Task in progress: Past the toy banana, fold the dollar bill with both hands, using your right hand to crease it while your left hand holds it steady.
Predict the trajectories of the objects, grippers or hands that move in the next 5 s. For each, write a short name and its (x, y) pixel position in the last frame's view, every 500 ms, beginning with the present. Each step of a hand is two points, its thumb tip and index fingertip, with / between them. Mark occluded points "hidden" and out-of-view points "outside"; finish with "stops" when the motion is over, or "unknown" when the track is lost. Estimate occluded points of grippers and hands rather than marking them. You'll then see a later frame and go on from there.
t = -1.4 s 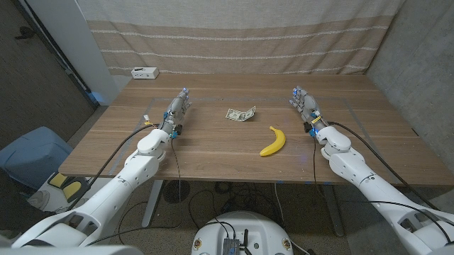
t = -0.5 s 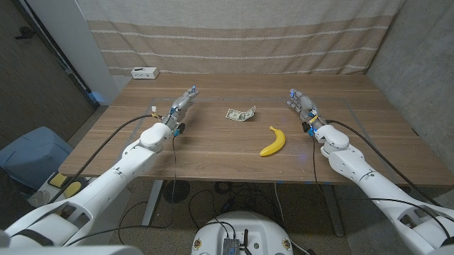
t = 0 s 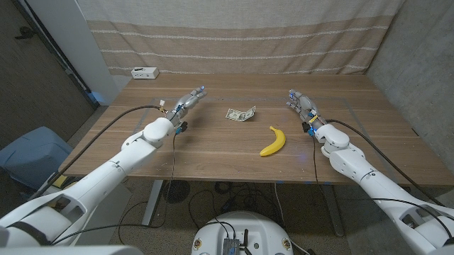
left robot hand: (198, 101)/(204, 89) (205, 102)/(211, 90) (213, 103)/(217, 91) (219, 104)/(223, 93) (223, 109)/(227, 97) (226, 113)/(231, 103) (228, 117)/(232, 109) (231, 120)/(234, 114) (232, 123)/(236, 117) stops
right robot hand: (287, 103)/(291, 94) (288, 105)/(292, 95) (289, 106)/(292, 96) (289, 107)/(293, 96) (289, 107)/(293, 97) (288, 108)/(292, 97) (288, 108)/(291, 98) (287, 108)/(290, 98) (285, 108)/(287, 99) (278, 109)/(279, 99) (273, 110)/(271, 104)

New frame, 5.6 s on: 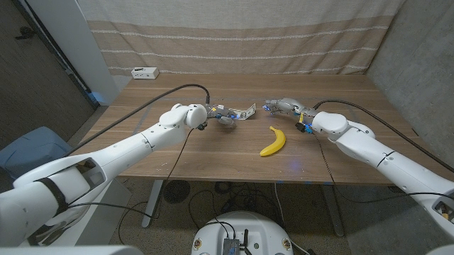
right robot hand: (270, 113)/(265, 107) (267, 113)/(261, 109) (261, 113)/(255, 108) (255, 113)/(250, 107) (251, 113)/(246, 107) (249, 113)/(244, 108) (245, 113)/(239, 108) (242, 114)/(235, 109) stops

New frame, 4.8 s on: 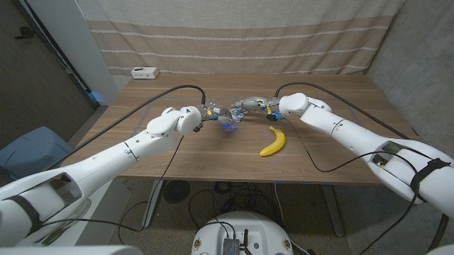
left robot hand: (231, 120)/(233, 117) (232, 122)/(233, 117) (233, 122)/(236, 119) (234, 122)/(238, 120) (236, 122)/(240, 120) stops
right robot hand: (240, 114)/(233, 111) (242, 115)/(236, 112) (243, 115)/(237, 112) (243, 115)/(237, 112) (248, 111)/(240, 105) (251, 108)/(243, 99) (248, 108)/(239, 101) (246, 109)/(236, 103) (247, 108)/(237, 101) (253, 103)/(243, 98) (250, 107)/(244, 104)

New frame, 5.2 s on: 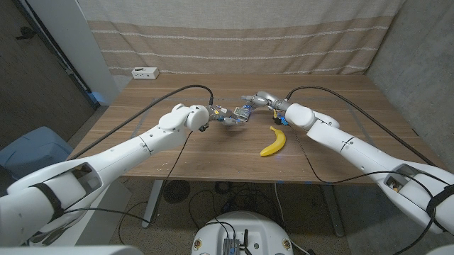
dollar bill: (241, 115) (240, 115) (240, 115) (239, 118) (238, 120) stops
right robot hand: (249, 108)/(244, 107) (245, 113)/(239, 113) (243, 114)/(238, 114) (244, 115)/(240, 114) (244, 116)/(240, 115) (244, 116)/(239, 115) (244, 116)/(239, 116) (244, 117)/(239, 116) (243, 115)/(239, 115) (241, 113)/(237, 113) (238, 111)/(237, 116)

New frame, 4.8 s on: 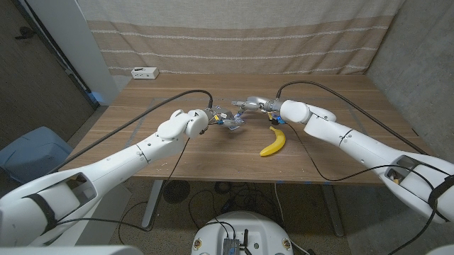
left robot hand: (236, 124)/(239, 122) (236, 124)/(239, 122) (237, 123)/(239, 121) (237, 123)/(240, 120) (238, 123)/(240, 120) (238, 123)/(240, 120) (238, 123)/(240, 120) (238, 123)/(240, 120) (238, 125)/(240, 121) (238, 121)/(242, 117) (239, 116)/(243, 112)
right robot hand: (240, 113)/(236, 115) (234, 108)/(237, 117) (232, 108)/(238, 118) (234, 106)/(236, 113) (236, 106)/(239, 114) (237, 108)/(241, 116) (236, 110)/(240, 118) (236, 110)/(239, 118) (237, 106)/(238, 116) (243, 98)/(242, 106) (250, 91)/(247, 96)

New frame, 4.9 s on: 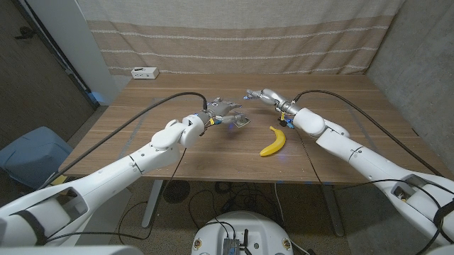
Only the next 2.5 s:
left robot hand: (239, 118)/(243, 114) (237, 108)/(239, 101) (234, 99)/(234, 89) (226, 95)/(226, 84) (218, 96)/(219, 84) (213, 103)/(214, 85)
right robot hand: (248, 91)/(245, 98) (259, 91)/(255, 89) (267, 89)/(265, 79) (270, 89)/(273, 74) (276, 90)/(281, 74) (283, 89)/(290, 74)

